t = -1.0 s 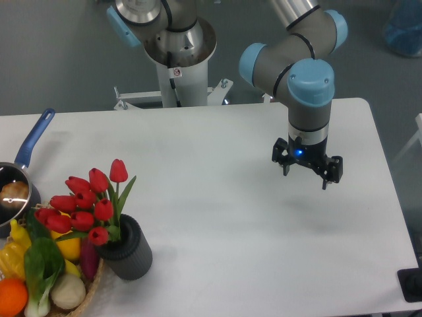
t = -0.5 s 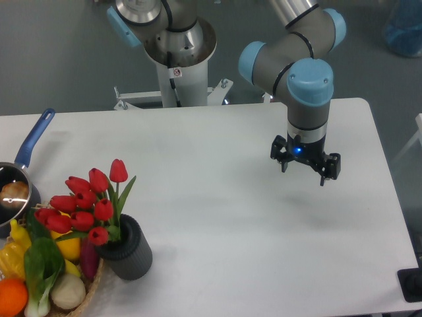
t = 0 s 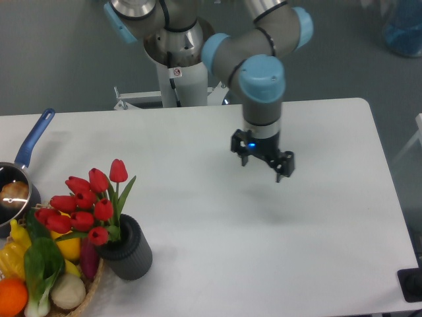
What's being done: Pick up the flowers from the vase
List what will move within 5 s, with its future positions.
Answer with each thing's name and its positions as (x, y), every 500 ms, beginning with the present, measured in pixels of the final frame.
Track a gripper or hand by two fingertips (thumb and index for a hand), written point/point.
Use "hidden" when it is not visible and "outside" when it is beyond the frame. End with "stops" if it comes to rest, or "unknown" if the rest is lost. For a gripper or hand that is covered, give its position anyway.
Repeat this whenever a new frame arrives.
red tulip bouquet: (91, 207) (91, 207) (91, 207) (91, 207) (91, 207) (90, 206) (83, 205) (73, 201) (64, 197) (60, 177) (66, 140)
dark grey ribbed vase: (125, 248) (125, 248) (125, 248) (125, 248) (125, 248) (125, 248) (123, 246) (124, 240) (129, 238) (132, 237) (139, 235)
human hand: outside outside outside outside outside outside outside outside (158, 295)/(117, 277) (153, 279)/(112, 264) (159, 266)/(121, 253)
gripper: (277, 177)/(245, 163) (240, 185)/(211, 167) (183, 203)/(156, 176) (153, 208)/(131, 176) (133, 215)/(116, 181) (118, 210)/(110, 191) (114, 201)/(114, 201) (116, 199)/(116, 199) (107, 189)/(107, 189) (107, 171)/(107, 171) (93, 132)/(93, 132)

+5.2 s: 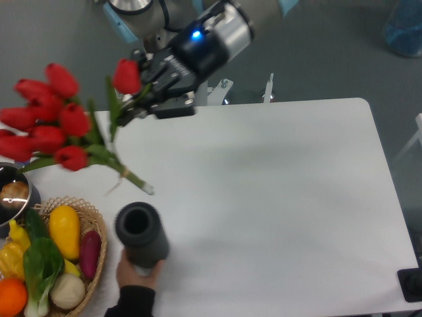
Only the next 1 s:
red tulip bouquet: (69, 124) (195, 137) (275, 155)
dark grey ribbed vase: (142, 234) (164, 236) (177, 236)
gripper: (114, 117)/(114, 117) (240, 121)/(240, 121) (301, 128)/(301, 128)

